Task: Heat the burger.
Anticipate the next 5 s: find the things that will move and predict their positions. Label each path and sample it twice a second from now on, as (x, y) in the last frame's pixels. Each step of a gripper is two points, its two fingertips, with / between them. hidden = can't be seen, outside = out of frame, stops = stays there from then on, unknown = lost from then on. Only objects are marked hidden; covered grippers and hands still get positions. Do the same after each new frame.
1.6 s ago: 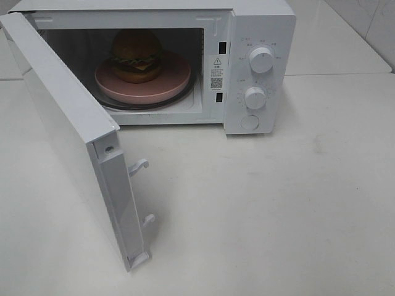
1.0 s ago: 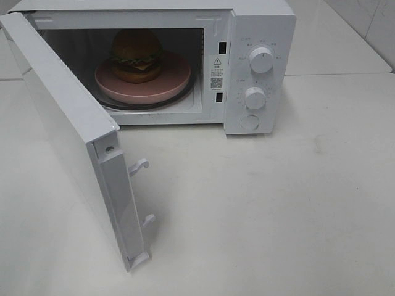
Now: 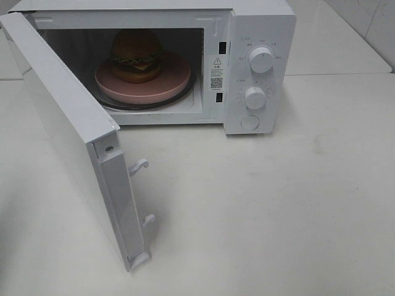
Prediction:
white microwave door: (73, 133) (73, 133) (73, 133) (73, 133) (96, 120) (117, 101) (124, 86) (126, 78) stops
left gripper: outside outside outside (29, 112)/(31, 117) (74, 112)/(77, 117) (123, 89)/(127, 93) (151, 73)/(156, 75) (170, 64)/(175, 65) (178, 63)/(183, 65) (179, 91)/(185, 91) (189, 164)/(196, 158)

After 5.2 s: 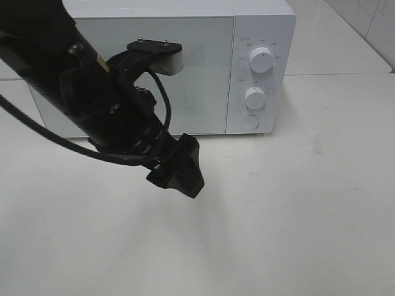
left gripper: (193, 194)/(201, 186) (30, 156)/(91, 166) outside outside outside outside outside outside outside outside outside

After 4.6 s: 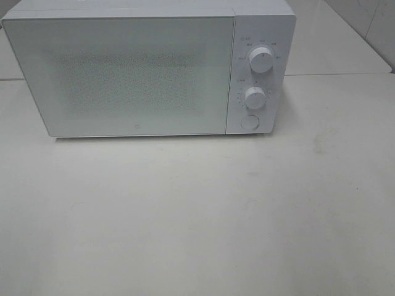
right gripper: outside outside outside (362, 47)/(394, 47) (317, 60)/(373, 55) (281, 98)/(333, 96) (266, 109)/(313, 109) (252, 109)/(296, 109) (239, 102)/(279, 101) (238, 100)/(277, 100) (237, 99)/(275, 98)

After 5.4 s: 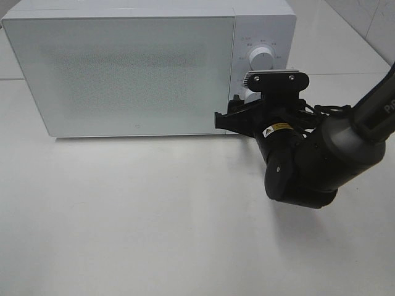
right gripper: (236, 98)/(273, 97) (237, 98)/(273, 97) (237, 97)/(273, 97) (236, 97)/(272, 97) (234, 96)/(270, 96) (231, 95)/(267, 95) (237, 96)/(266, 96) (242, 97)/(266, 97) (243, 96)/(266, 98) (244, 94)/(265, 101) (247, 91)/(263, 105)

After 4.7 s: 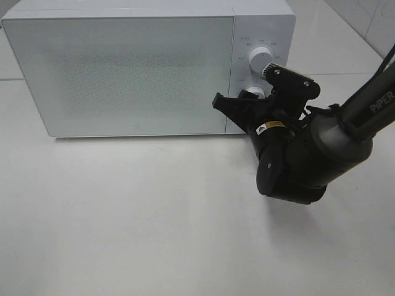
right gripper: (244, 93)/(265, 102) (248, 89)/(262, 106) (251, 88)/(258, 108) (254, 87)/(255, 109) (257, 87)/(252, 109) (257, 86)/(252, 109) (255, 82)/(252, 114) (253, 78)/(252, 119) (238, 89)/(259, 120) (235, 137)/(255, 150) (252, 170)/(275, 173)

